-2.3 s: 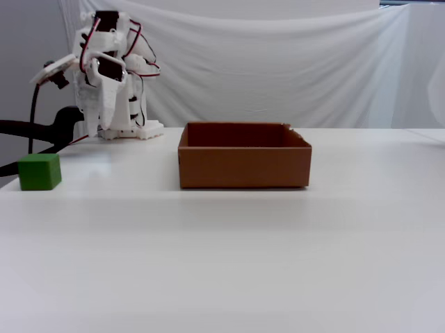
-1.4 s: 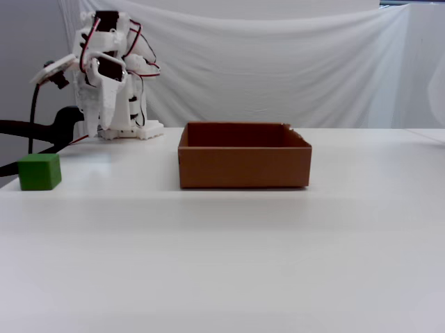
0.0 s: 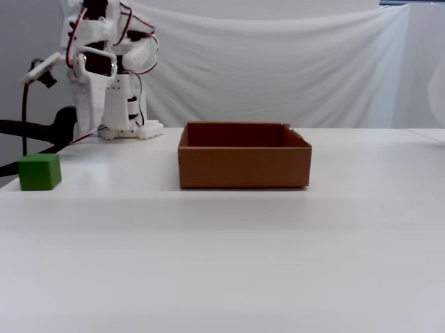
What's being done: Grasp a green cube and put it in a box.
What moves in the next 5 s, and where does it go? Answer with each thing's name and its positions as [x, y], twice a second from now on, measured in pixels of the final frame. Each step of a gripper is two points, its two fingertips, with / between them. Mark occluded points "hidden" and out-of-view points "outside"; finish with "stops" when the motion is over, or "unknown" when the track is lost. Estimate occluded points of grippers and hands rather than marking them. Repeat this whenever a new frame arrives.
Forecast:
green cube: [40, 172] [40, 172] [40, 172] [40, 172] [40, 172] [39, 172] [55, 160] [141, 110] [211, 121] [224, 140] [232, 151]
white gripper: [85, 135]/[93, 131] [64, 136]/[92, 135] [30, 144]/[68, 147] [23, 155]/[68, 157] [25, 166]/[69, 169] [25, 177]/[63, 181] [40, 162]/[74, 166] [123, 129]/[162, 116] [195, 128]/[227, 126] [209, 144]/[240, 142] [196, 151]/[224, 149]

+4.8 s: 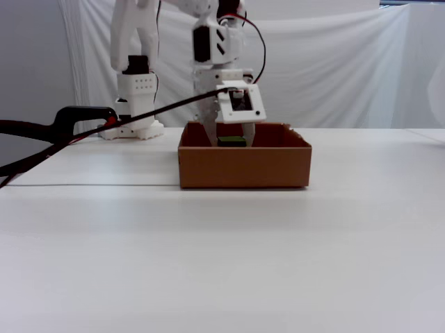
white gripper: [218, 154]/[248, 152] [165, 147]/[188, 145] [111, 141]/[128, 138] [100, 137]/[115, 131] stops

